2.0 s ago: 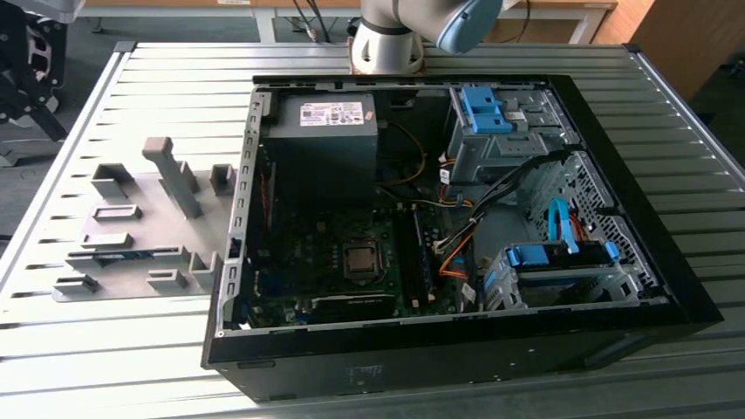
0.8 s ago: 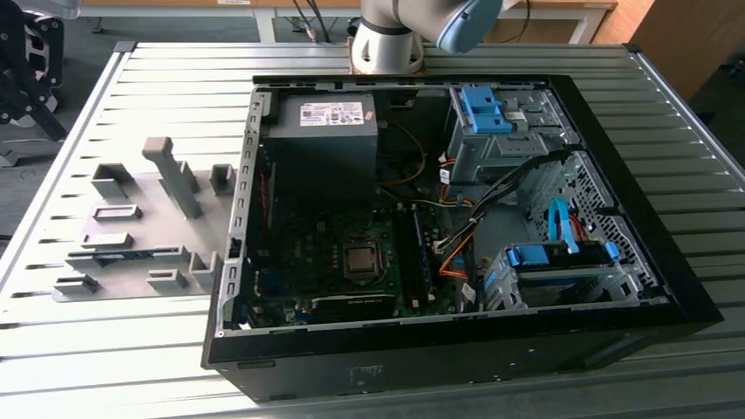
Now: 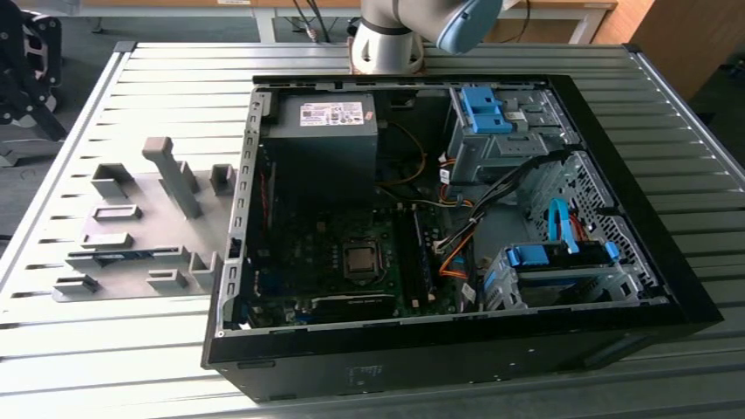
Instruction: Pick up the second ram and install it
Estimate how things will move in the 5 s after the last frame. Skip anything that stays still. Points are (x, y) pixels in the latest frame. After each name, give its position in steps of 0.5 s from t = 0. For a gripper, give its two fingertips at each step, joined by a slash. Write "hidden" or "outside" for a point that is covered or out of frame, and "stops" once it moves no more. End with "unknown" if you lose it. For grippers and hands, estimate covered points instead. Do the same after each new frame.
gripper: (60, 140)/(59, 141) (59, 140)/(59, 141) (58, 141)/(58, 141) (53, 144)/(53, 144) (54, 146)/(54, 147) (54, 151)/(54, 151) (54, 153)/(54, 153) stops

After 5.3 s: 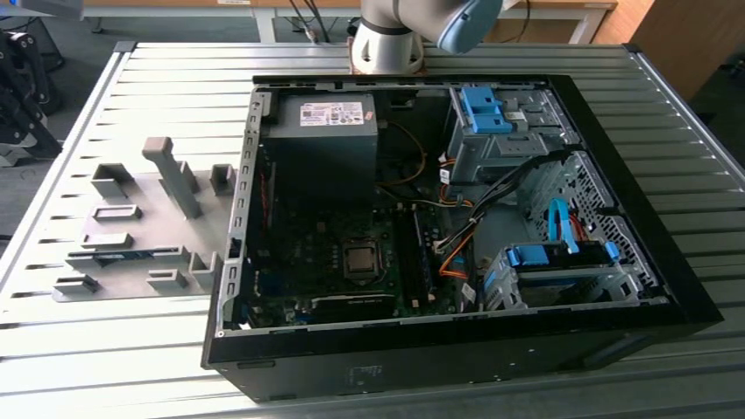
gripper: (54, 158)/(54, 159) (55, 158)/(54, 158) (55, 157)/(54, 159) (61, 154)/(53, 169) (65, 161)/(57, 177) (69, 169)/(61, 184) (72, 177)/(65, 193) stops

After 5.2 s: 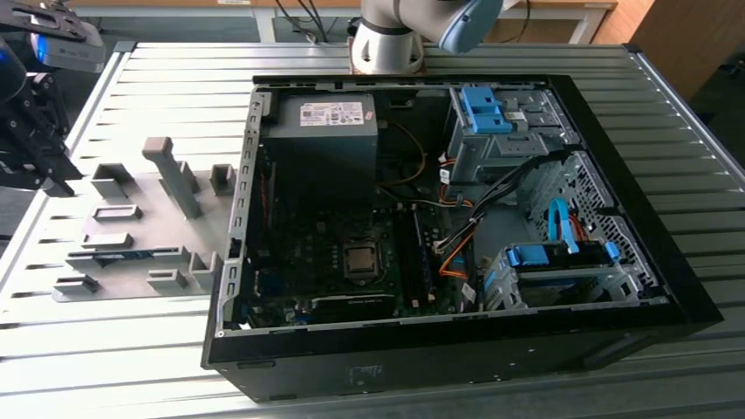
gripper: (75, 182)/(68, 198) (77, 183)/(69, 198) (79, 187)/(73, 202) (83, 192)/(76, 208) (83, 193)/(77, 208) (83, 193)/(77, 208) (84, 193)/(77, 208) (86, 197)/(80, 212) (89, 202)/(83, 217) stops

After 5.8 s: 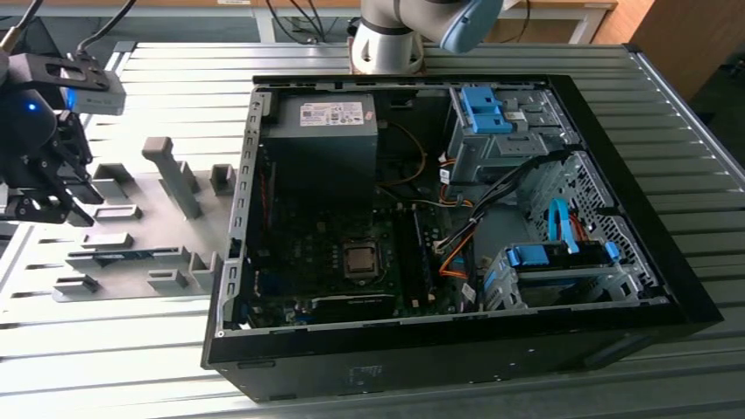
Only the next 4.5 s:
gripper: (95, 205)/(86, 225) (98, 209)/(90, 229) (101, 215)/(93, 235) (101, 216)/(93, 236) (103, 220)/(96, 240) (106, 227)/(98, 247) (107, 230)/(100, 250) stops

